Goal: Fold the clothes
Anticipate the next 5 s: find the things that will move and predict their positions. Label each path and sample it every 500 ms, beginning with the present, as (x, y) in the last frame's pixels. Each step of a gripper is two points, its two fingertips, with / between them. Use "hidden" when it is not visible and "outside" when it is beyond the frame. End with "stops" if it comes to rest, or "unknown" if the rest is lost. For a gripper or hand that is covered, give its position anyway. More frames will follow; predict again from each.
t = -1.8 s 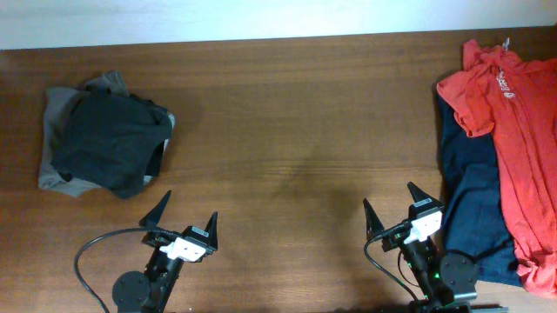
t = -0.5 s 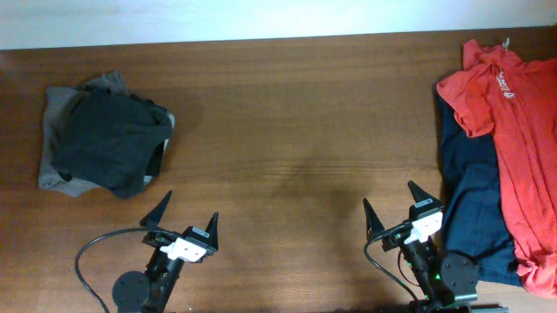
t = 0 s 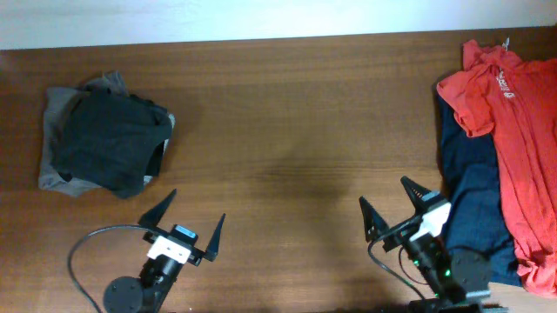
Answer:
red printed T-shirt: (519, 158) (519, 158) (519, 158) (518, 158) (516, 158) (513, 158) (421, 149) (363, 155) (355, 159) stops
navy blue garment: (498, 184) (498, 184) (498, 184) (498, 184) (498, 184) (498, 184) (487, 181) (480, 178) stops
robot's left gripper: (174, 190)/(220, 212) (154, 139)/(202, 155) (157, 94)/(202, 106) (159, 101)/(203, 111) (162, 102)/(205, 111) (162, 102)/(206, 111) (100, 99)/(150, 101) (69, 107)/(123, 105) (196, 109)/(210, 114) (252, 126)/(258, 128) (252, 123)/(258, 126)
robot's right gripper: (364, 196)/(404, 178) (365, 123)/(407, 117) (449, 62)/(479, 79) (445, 85)/(468, 99) (457, 102)/(459, 103) (436, 53)/(436, 53) (269, 90)/(269, 90) (210, 149)/(220, 138) (466, 82)/(467, 82) (486, 135)/(486, 135) (551, 171)/(552, 172)

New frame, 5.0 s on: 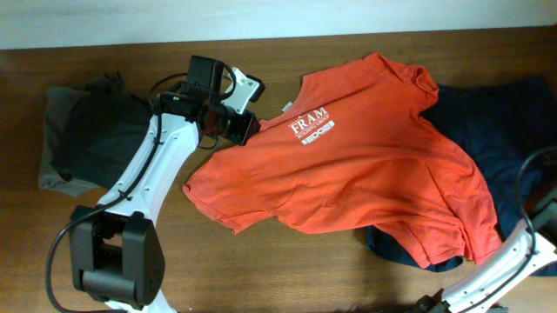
red printed T-shirt: (357, 159) (367, 162) (369, 163) (369, 163) (320, 175) (308, 178) (346, 169) (350, 168) (326, 164) (296, 155) (296, 155)
navy blue garment: (482, 179) (488, 186) (488, 189) (487, 190) (458, 191) (451, 191) (473, 207) (478, 211) (480, 206) (485, 197) (487, 197)
robot's left gripper: (252, 123)/(258, 126) (251, 120)/(260, 125) (242, 116)/(268, 126) (240, 143)/(255, 148) (181, 168)/(181, 168) (169, 162)/(194, 161) (212, 101)/(244, 103) (257, 115)/(277, 124) (207, 144)/(207, 144) (183, 147)/(184, 147) (176, 110)/(194, 109)
robot's right gripper: (551, 171)/(552, 172) outside (522, 108)/(530, 121) (422, 92)/(432, 101) (420, 100)/(436, 109) (405, 129)/(406, 130) (469, 146)/(470, 146) (466, 145)/(467, 146) (469, 144)/(469, 144) outside (480, 137)/(480, 137)

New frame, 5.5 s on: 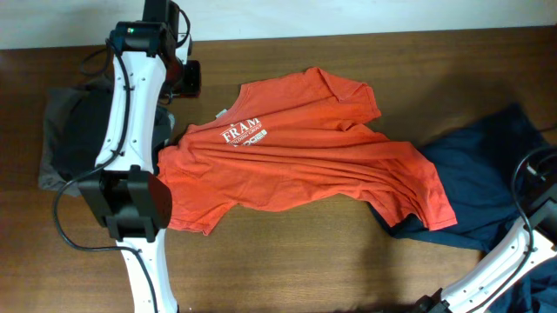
red printed T-shirt: (296, 155) (292, 151) (289, 150) (298, 152) (315, 157) (322, 158) (324, 158) (295, 157) (285, 157) stops
navy blue garment: (489, 197) (483, 156) (479, 131) (487, 134) (500, 141) (502, 145) (503, 146) (489, 141) (488, 140) (492, 147) (494, 153)
robot's left gripper: (178, 94)/(195, 93) (178, 100)/(195, 99) (180, 103)/(197, 102) (180, 107)/(197, 106) (180, 106)/(197, 105) (225, 85)/(252, 94) (246, 87)/(271, 99) (230, 92)/(230, 92) (204, 94)/(204, 94) stops
robot's right gripper: (520, 197)/(520, 197) (525, 143)/(525, 143) (491, 98)/(492, 99) (449, 146)/(449, 146) outside (529, 131)/(529, 131) (488, 122)/(489, 123) (484, 130)/(484, 130) (460, 175)/(460, 175) outside (484, 160)/(485, 160)

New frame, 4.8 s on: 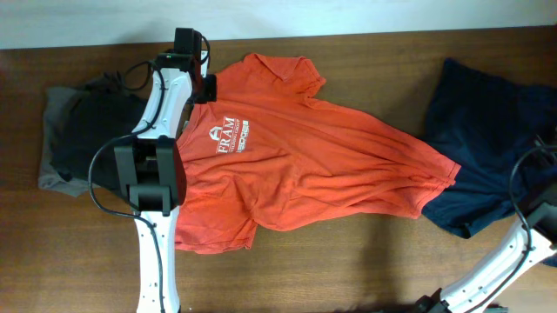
navy blue garment: (494, 152) (494, 155) (503, 186) (508, 204) (508, 204) (508, 204) (509, 205) (515, 209) stops
robot's left gripper: (204, 96)/(204, 96) (204, 96)/(204, 96) (203, 89)/(204, 89) (183, 72)/(209, 71) (167, 71)/(201, 71) (167, 75)/(201, 75) (167, 76)/(201, 76) (167, 77)/(201, 77) (171, 78)/(205, 78) (145, 105)/(189, 107) (192, 183)/(228, 183)
robot's right gripper: (515, 160)/(515, 160) (496, 197)/(497, 197) outside (523, 116)/(525, 119) (461, 142)/(462, 142) (536, 177)/(537, 177) (477, 154)/(478, 154) (549, 165)/(549, 165) (536, 93)/(542, 101) (552, 37)/outside (460, 63)/(489, 73)

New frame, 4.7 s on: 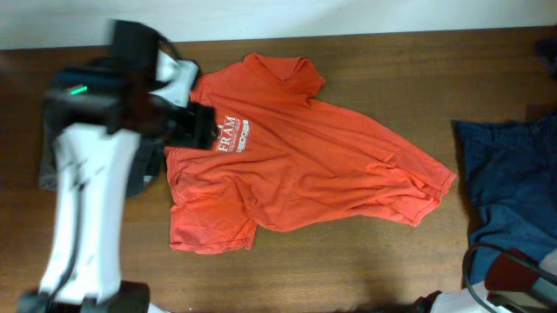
red printed T-shirt: (286, 157) (286, 157) (286, 157) (293, 154) (303, 146) (319, 133) (319, 133) (319, 133) (320, 133) (327, 135) (330, 138)
robot's left gripper: (177, 132)/(216, 135) (192, 200)/(228, 200) (193, 189)/(233, 189) (196, 181)/(236, 182) (197, 177)/(237, 178) (201, 172)/(240, 172) (201, 157)/(241, 158) (203, 163)/(242, 164) (204, 163)/(243, 163) (207, 165)/(245, 166) (227, 197)/(265, 207)
robot's right gripper: (532, 47)/(554, 61) (421, 77)/(447, 83) (410, 136)/(430, 139) (404, 151)/(405, 151) (434, 33)/(434, 33) (413, 52)/(441, 61) (442, 105)/(469, 122) (421, 158)/(442, 173) (443, 158)/(443, 158) (470, 143)/(472, 144) (450, 134)/(473, 145)

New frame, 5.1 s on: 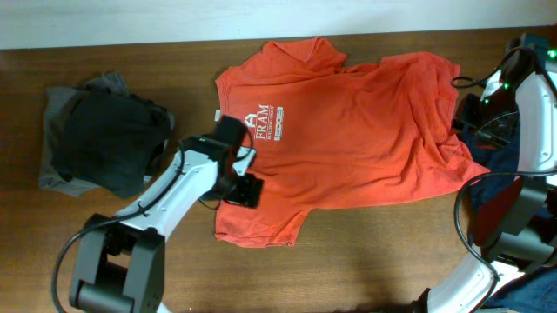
red printed T-shirt: (331, 139) (316, 145) (304, 151) (299, 152) (299, 152) (299, 152) (299, 152) (299, 152) (302, 157) stops
robot's left gripper: (225, 194)/(256, 200) (227, 195)/(227, 195) (179, 219)/(179, 219) (173, 204)/(190, 198) (179, 145)/(196, 143) (197, 126)/(216, 127) (212, 126)/(214, 126) (208, 126)/(208, 126) (202, 125)/(202, 125) (181, 85)/(204, 83) (128, 93)/(162, 92)
robot's right gripper: (450, 133)/(473, 144) (450, 132)/(474, 142) (451, 130)/(474, 141) (430, 153)/(451, 163) (426, 194)/(438, 201) (441, 215)/(446, 217) (416, 188)/(431, 198) (428, 201)/(429, 201) (453, 219)/(456, 220) (429, 188)/(435, 193) (416, 170)/(424, 177)

